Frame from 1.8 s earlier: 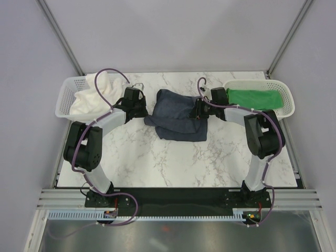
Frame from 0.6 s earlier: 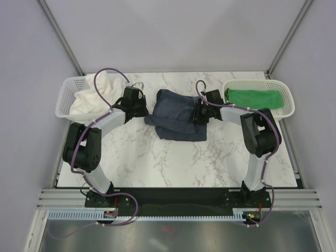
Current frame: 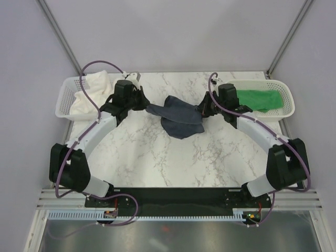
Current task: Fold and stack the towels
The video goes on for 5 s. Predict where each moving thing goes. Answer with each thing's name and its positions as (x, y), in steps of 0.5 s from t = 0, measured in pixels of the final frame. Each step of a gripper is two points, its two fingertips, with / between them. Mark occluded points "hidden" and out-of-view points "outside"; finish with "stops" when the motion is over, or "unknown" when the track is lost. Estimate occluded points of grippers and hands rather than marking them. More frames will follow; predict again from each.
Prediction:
dark blue towel: (180, 117) (181, 121) (179, 117) (178, 112) (182, 106) (181, 103) (178, 104) (180, 113) (180, 105) (180, 97) (179, 96)
robot's left gripper: (149, 102)/(149, 102) (151, 105)/(151, 105) (146, 99)/(146, 99) (118, 87)/(118, 87) (139, 31)/(139, 31) (136, 53)/(136, 53) (126, 78)/(126, 78) (128, 59)/(128, 59) (142, 51)/(142, 51) (148, 39)/(148, 39) (142, 53)/(142, 53)
robot's right gripper: (196, 110)/(196, 110) (198, 116)/(198, 116) (205, 104)/(205, 104) (237, 76)/(237, 76) (217, 22)/(217, 22) (214, 46)/(214, 46) (234, 78)/(234, 78) (239, 57)/(239, 57) (204, 45)/(204, 45) (206, 41)/(206, 41) (213, 49)/(213, 49)

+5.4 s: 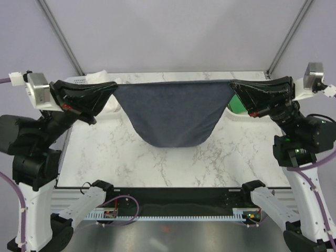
dark blue towel: (174, 110) (180, 122) (181, 123) (180, 118) (179, 114) (179, 118) (180, 125) (181, 138) (181, 142) stops
robot's left gripper: (117, 81)/(117, 81) (110, 70)/(110, 70) (141, 52)/(141, 52) (149, 53)/(149, 53) (152, 46)/(152, 46) (153, 54)/(153, 54) (151, 75)/(151, 75) (158, 113)/(158, 113) (156, 139)/(156, 139) (154, 151)/(154, 151) (156, 145)/(156, 145)
robot's right gripper: (232, 79)/(232, 79) (250, 66)/(250, 66) (213, 47)/(213, 47) (198, 54)/(198, 54) (199, 49)/(199, 49) (197, 50)/(197, 50) (200, 75)/(200, 75) (205, 105)/(205, 105) (206, 136)/(206, 136) (208, 145)/(208, 145) (210, 136)/(210, 136)

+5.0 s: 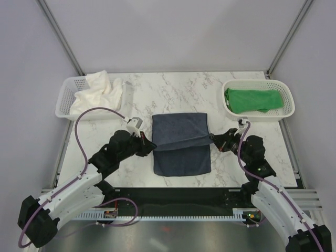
dark blue towel: (182, 144) (182, 145) (182, 144) (182, 136) (174, 119) (174, 120) (173, 120) stops
robot's left gripper: (156, 145)/(156, 145) (155, 163)/(155, 163) (159, 161)/(159, 161) (167, 145)/(167, 145) (152, 126)/(152, 126) (149, 122)/(149, 122) (146, 131)/(146, 131) (147, 142)/(149, 142) (150, 134)/(157, 133) (152, 131)/(158, 130) (159, 139)/(163, 138)
robot's right gripper: (210, 136)/(210, 136) (209, 148)/(209, 148) (208, 151)/(208, 151) (201, 139)/(201, 139) (198, 121)/(198, 121) (196, 115)/(196, 115) (198, 121)/(198, 121) (199, 137)/(200, 137) (203, 126)/(206, 126) (189, 123)/(191, 122) (185, 130)/(187, 129)

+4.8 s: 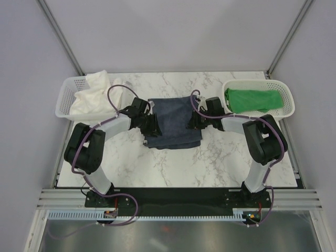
robot's left gripper: (157, 136)/(162, 135) (160, 145)/(164, 144) (166, 147)/(169, 147) (169, 149)/(172, 149) (157, 118)/(161, 117) (151, 117)/(155, 116) (144, 114)/(149, 112) (147, 105)/(152, 104) (147, 106)/(152, 104) (147, 104)/(151, 102) (148, 102)/(152, 101)
robot's right gripper: (187, 127)/(189, 127) (186, 133)/(188, 132) (191, 136)/(193, 135) (187, 127)/(190, 126) (184, 131)/(187, 131) (187, 138)/(190, 137) (196, 149)/(199, 148) (187, 124)/(191, 123) (195, 140)/(198, 139) (192, 112)/(197, 111) (197, 105)/(202, 105)

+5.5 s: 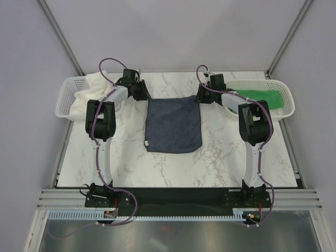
dark blue towel: (174, 125) (174, 125) (174, 125) (174, 125) (174, 125) (174, 125) (174, 125) (174, 125) (174, 124) (175, 117) (178, 110)
robot's left gripper: (148, 99)/(151, 98) (148, 101)/(151, 100) (148, 103)/(152, 102) (148, 104)/(153, 103) (148, 101)/(153, 100) (148, 101)/(153, 100) (148, 104)/(152, 103) (150, 103)/(152, 103) (152, 100)/(152, 100) (151, 89)/(151, 89) (149, 88)/(149, 88)
robot's right gripper: (195, 101)/(199, 101) (195, 100)/(199, 100) (194, 101)/(198, 101) (194, 101)/(199, 102) (195, 101)/(199, 102) (195, 101)/(199, 102) (195, 101)/(199, 102) (195, 101)/(199, 101) (198, 100)/(198, 100) (204, 91)/(204, 91) (210, 84)/(210, 84)

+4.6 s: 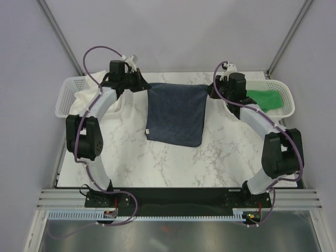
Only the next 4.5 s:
dark blue towel: (176, 114) (178, 108) (180, 102) (180, 113) (183, 124) (180, 122) (181, 119) (185, 116) stops
robot's left gripper: (150, 87)/(150, 87) (150, 87)/(150, 87) (145, 83)/(145, 83) (144, 91)/(144, 91) (146, 93)/(146, 93) (154, 97)/(154, 97) (144, 89)/(153, 87) (163, 124)/(170, 124) (163, 141)/(168, 140) (153, 142)/(157, 141)
robot's right gripper: (207, 89)/(207, 89) (210, 82)/(210, 82) (214, 79)/(214, 79) (221, 86)/(221, 86) (219, 88)/(219, 88) (197, 93)/(197, 93) (205, 79)/(211, 81) (205, 100)/(212, 101) (207, 127)/(213, 128) (208, 139)/(212, 140)

